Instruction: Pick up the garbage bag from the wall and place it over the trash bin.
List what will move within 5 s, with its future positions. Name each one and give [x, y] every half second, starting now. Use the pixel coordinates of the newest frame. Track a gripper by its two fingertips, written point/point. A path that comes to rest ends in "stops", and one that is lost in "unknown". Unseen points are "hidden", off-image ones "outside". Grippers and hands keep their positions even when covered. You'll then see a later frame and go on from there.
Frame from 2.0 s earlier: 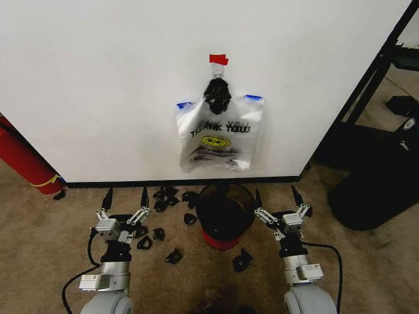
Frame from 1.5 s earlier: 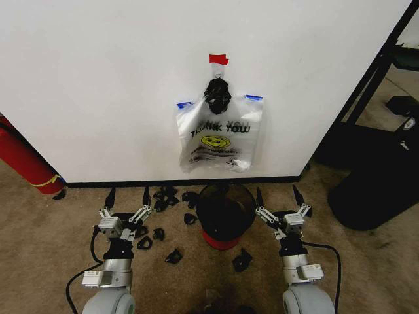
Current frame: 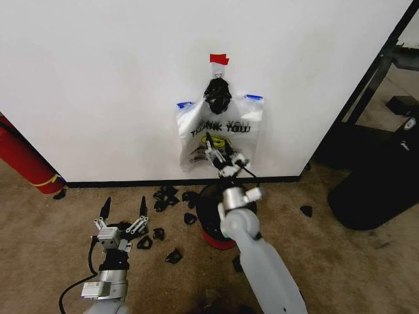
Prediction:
translucent plastic bag with blue handles: [219, 133] [219, 133] [219, 133] [219, 133] [219, 133] [219, 133] [219, 133] [219, 133] [220, 133] [221, 134] [228, 145]
robot's right gripper: [222, 138]/[207, 132] [222, 115]/[209, 107] [219, 111]/[209, 105] [215, 108]/[210, 106] [216, 106]/[216, 105] [218, 107]/[214, 105] [223, 108]/[212, 103] [219, 104]/[215, 102] [217, 110]/[217, 110] [226, 147]/[226, 147] [235, 174]/[235, 174]

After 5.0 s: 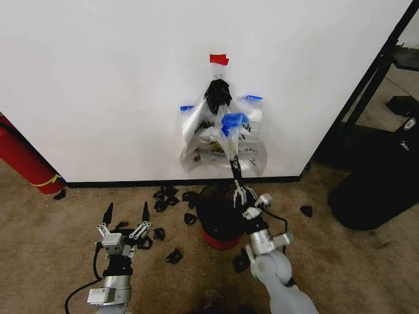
translucent plastic bag with blue handles: [228, 145] [229, 151] [231, 158] [230, 159] [227, 156] stops
robot's left gripper: [113, 204]/[145, 202] [112, 203]/[144, 202] [111, 202]/[143, 200] [112, 201]/[143, 200] [130, 171]/[162, 175] [181, 136]/[208, 151] [213, 142]/[233, 161] [217, 146]/[229, 162] [208, 151]/[218, 164] [218, 157]/[220, 160] [218, 156]/[218, 156]
robot's right gripper: [235, 174]/[235, 174] [242, 193]/[242, 193] [242, 212]/[242, 212] [244, 230]/[244, 230] [248, 192]/[248, 192] [239, 193]/[239, 193] [234, 196]/[234, 196] [234, 196]/[233, 196] [235, 194]/[235, 194] [236, 195]/[236, 195] [240, 195]/[239, 195]

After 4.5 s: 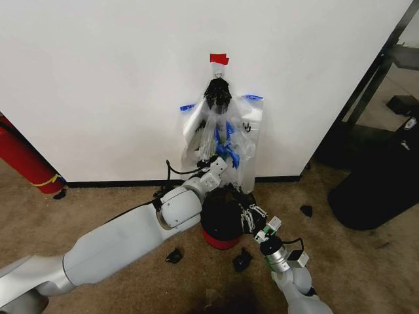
translucent plastic bag with blue handles: [227, 154] [227, 154] [227, 154] [228, 154] [228, 154] [223, 155] [215, 156] [221, 154] [227, 154] stops
robot's left gripper: [218, 157]/[220, 160] [218, 156]/[218, 156] [219, 154]/[229, 159] [210, 155]/[230, 168] [216, 157]/[226, 164] [219, 154]/[219, 154] [228, 144]/[228, 144] [219, 137]/[228, 138] [217, 139]/[220, 139] [213, 142]/[220, 146] [211, 150]/[230, 162]

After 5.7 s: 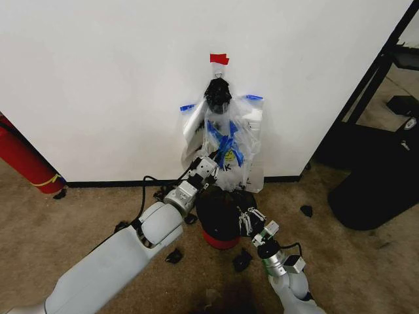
translucent plastic bag with blue handles: [230, 155] [225, 156] [223, 154] [220, 152] [217, 150] [218, 150] [218, 150] [220, 152] [226, 157] [232, 161] [228, 177]
robot's left gripper: [218, 151]/[220, 152] [214, 150]/[215, 150] [221, 145]/[221, 145] [219, 148]/[219, 148] [222, 153]/[222, 153] [224, 155]/[224, 155] [226, 156]/[226, 157] [222, 156]/[222, 156] [222, 156]/[222, 156] [194, 174]/[194, 174] [185, 181]/[185, 181]
robot's right gripper: [235, 197]/[235, 197] [234, 197]/[234, 197] [239, 198]/[239, 198] [249, 201]/[242, 209] [279, 157]/[256, 168] [265, 149]/[243, 165] [246, 145]/[233, 162] [239, 151]/[234, 157] [249, 155]/[249, 155] [272, 180]/[272, 180] [273, 195]/[273, 195]

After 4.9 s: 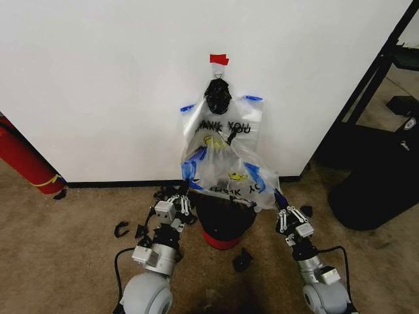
translucent plastic bag with blue handles: [229, 175] [223, 183] [226, 192] [227, 191] [228, 190] [229, 190] [227, 195] [225, 201] [223, 207] [224, 210] [226, 213]
robot's left gripper: [186, 181]/[186, 181] [184, 193]/[184, 193] [187, 194]/[187, 194] [186, 187]/[186, 187] [183, 187]/[183, 187] [184, 191]/[184, 191] [178, 195]/[178, 195] [189, 212]/[190, 212] [177, 223]/[177, 223] [177, 230]/[177, 230] [177, 232]/[177, 232]
robot's right gripper: [275, 193]/[275, 194] [264, 200]/[264, 200] [267, 196]/[267, 196] [281, 189]/[281, 189] [282, 184]/[282, 184] [279, 187]/[279, 187] [267, 195]/[267, 195] [260, 215]/[260, 215] [264, 221]/[264, 221] [271, 229]/[271, 229] [275, 208]/[275, 208]

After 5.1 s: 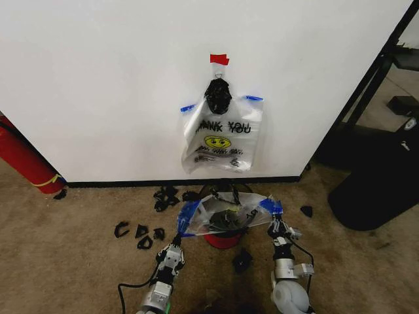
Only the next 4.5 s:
black and red trash bin: [225, 213] [225, 214] [225, 215] [225, 215] [225, 215] [225, 215] [225, 215] [225, 215] [223, 210] [221, 205]
robot's left gripper: [177, 234]/[177, 234] [181, 234]/[181, 234] [174, 245]/[186, 252] [176, 214]/[202, 233] [181, 158]/[202, 176] [209, 165]/[225, 179] [212, 171]/[227, 186] [219, 179]/[231, 192] [215, 184]/[220, 189] [206, 187]/[206, 187]
robot's right gripper: [275, 207]/[275, 207] [269, 211]/[269, 211] [288, 216]/[276, 216] [280, 210]/[255, 227] [275, 185]/[246, 210] [284, 192]/[256, 216] [292, 191]/[261, 207] [287, 198]/[257, 215] [286, 200]/[255, 216] [280, 202]/[251, 218]

